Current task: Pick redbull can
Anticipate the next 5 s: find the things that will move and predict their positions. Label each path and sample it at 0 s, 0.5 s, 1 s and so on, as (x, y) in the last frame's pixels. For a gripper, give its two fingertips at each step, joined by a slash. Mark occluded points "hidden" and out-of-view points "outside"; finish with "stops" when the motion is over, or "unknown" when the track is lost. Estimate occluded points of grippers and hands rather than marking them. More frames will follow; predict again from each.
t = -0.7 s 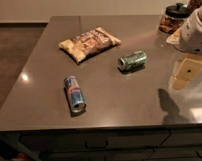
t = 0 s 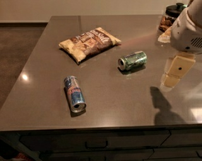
robot gripper: (158, 40)/(164, 90) (135, 41)/(143, 89) (107, 42)/(122, 88) (92, 43)/(110, 84) (80, 47)/(107, 82) (69, 52)/(107, 80) (59, 63)/(107, 82) (56, 74)/(107, 85) (53, 85)/(107, 87) (51, 92)/(106, 90) (50, 98)/(104, 94)

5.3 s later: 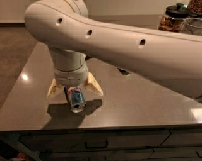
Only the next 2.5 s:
Red Bull can: (75, 94) (74, 94) (71, 94) (70, 87) (69, 75) (68, 62)
robot gripper: (47, 99)/(102, 95) (49, 100)/(95, 96) (60, 101)/(80, 99) (61, 94)/(79, 94) (60, 82)/(78, 84) (58, 67)/(77, 70)

